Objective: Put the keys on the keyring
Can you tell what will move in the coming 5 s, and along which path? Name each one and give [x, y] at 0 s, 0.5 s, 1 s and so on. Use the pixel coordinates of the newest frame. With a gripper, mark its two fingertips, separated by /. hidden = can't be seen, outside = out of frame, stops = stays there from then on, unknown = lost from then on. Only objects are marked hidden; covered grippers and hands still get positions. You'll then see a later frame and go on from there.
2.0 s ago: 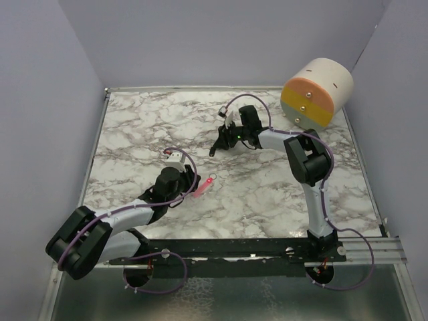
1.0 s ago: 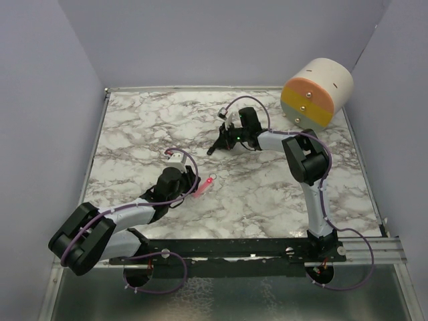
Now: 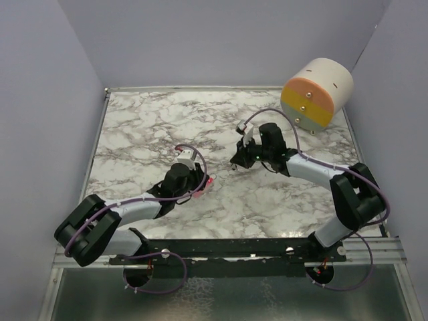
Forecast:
key with black tag: [233, 165] [239, 182] [239, 191] [235, 192] [227, 186] [223, 184] [222, 186] [219, 186] [216, 185] stops
robot's right gripper: [230, 161]/[231, 160] [237, 177]/[238, 176] [238, 187]/[239, 187] [235, 187]/[235, 187] [228, 180]/[228, 180] [223, 178]/[224, 178] [220, 181]/[221, 180] [217, 179]/[217, 178] [215, 180]/[215, 179] [213, 179]/[213, 178] [212, 177]/[212, 176]

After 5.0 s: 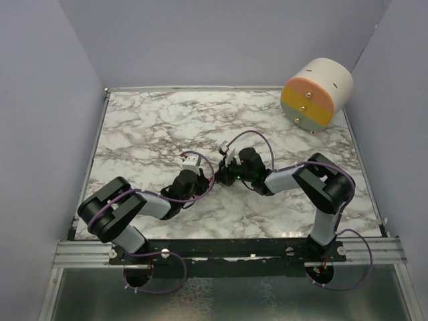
key with black tag: [213, 183] [214, 183] [215, 181] [217, 178] [219, 176] [220, 174] [228, 169] [229, 168] [229, 168] [224, 177] [221, 181]
robot's left gripper: [205, 180]/[208, 180] [205, 180]/[208, 180] [205, 180]/[208, 180] [205, 180]/[208, 180] [205, 179]/[208, 180] [202, 180]/[208, 181] [198, 181]/[207, 183] [203, 187]/[209, 190] [203, 185]/[206, 186] [209, 170]/[209, 170] [210, 161]/[210, 161]
robot's right gripper: [212, 177]/[212, 176] [213, 177]/[214, 176] [214, 174]/[215, 174] [217, 171]/[218, 170] [218, 172]/[218, 172] [221, 169]/[221, 169] [231, 162]/[231, 161] [233, 162]/[233, 161] [232, 163]/[233, 162] [225, 171]/[226, 170] [222, 176]/[223, 175]

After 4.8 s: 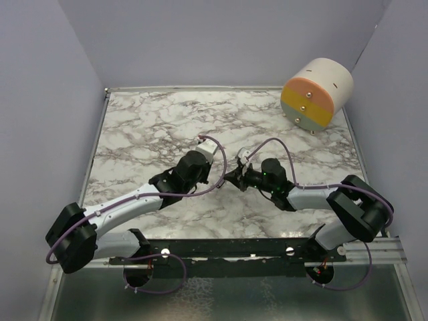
keyring with pink strap: hidden [214, 163] [217, 167] [220, 172] [221, 173] [222, 172] [223, 173] stops
key with black tag: [221, 182] [220, 181] [227, 183] [228, 182] [228, 181] [228, 181] [228, 180] [228, 179] [230, 177] [232, 178] [234, 177]
robot's left gripper: [208, 165]/[209, 166] [212, 165]/[213, 165] [216, 171]/[217, 171] [219, 176]/[219, 177] stops
robot's right gripper: [223, 176]/[224, 176] [222, 174]/[223, 173] [229, 177]/[230, 176] [231, 180]/[232, 180] [232, 174]/[232, 173] [232, 175]/[232, 175] [231, 174]/[232, 174] [232, 172]/[233, 172] [232, 170]/[232, 170] [232, 170]/[232, 169] [236, 173]/[236, 173]

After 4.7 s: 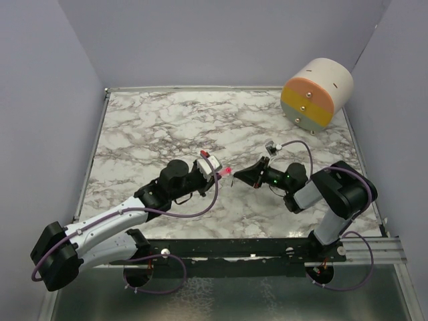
key with black tag: [233, 179] [234, 176] stops
robot's right gripper: [235, 173]/[235, 173] [237, 170]/[237, 169] [239, 167]/[239, 167] [240, 166]/[240, 166] [239, 170]/[239, 170] stops

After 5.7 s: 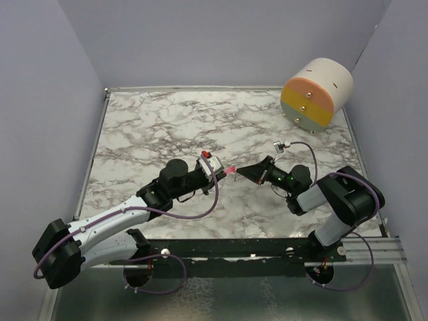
keyring with pink strap: [229, 171] [230, 170] [232, 169] [231, 166] [228, 164] [225, 163] [223, 161] [222, 159] [222, 160] [228, 162] [231, 162]
key with black tag: [235, 175] [235, 173] [237, 169] [242, 164] [242, 163] [240, 164] [237, 163] [235, 161] [234, 161] [237, 159] [238, 156]
robot's left gripper: [226, 174]/[227, 174] [226, 174]/[226, 175] [229, 175]/[229, 176] [226, 173]/[226, 173] [219, 170]/[220, 170] [215, 165]/[215, 165] [213, 164]/[214, 164] [211, 160]/[212, 161] [213, 162]/[213, 163] [212, 164]/[215, 166] [205, 165]/[210, 170]
robot's right gripper: [237, 169]/[238, 169] [238, 166]/[238, 166] [239, 163]/[239, 163] [245, 155]/[245, 154] [245, 157]/[245, 157] [242, 157]/[243, 157] [240, 158]/[240, 158] [237, 156]/[238, 156] [238, 156]/[238, 156] [239, 154]/[240, 154] [240, 152]/[240, 152]

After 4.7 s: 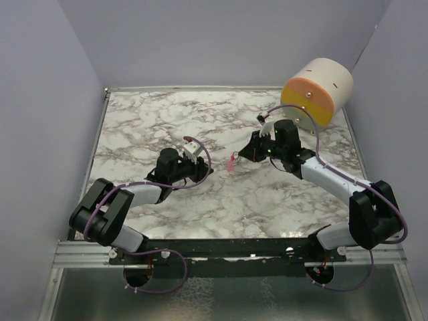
robot's left gripper: [209, 166]/[213, 170] [205, 162]/[211, 166] [210, 156]/[217, 161] [223, 160]/[231, 169] [227, 155]/[235, 163] [229, 152]/[236, 159] [231, 155]/[232, 156] [230, 158]/[230, 158] stops

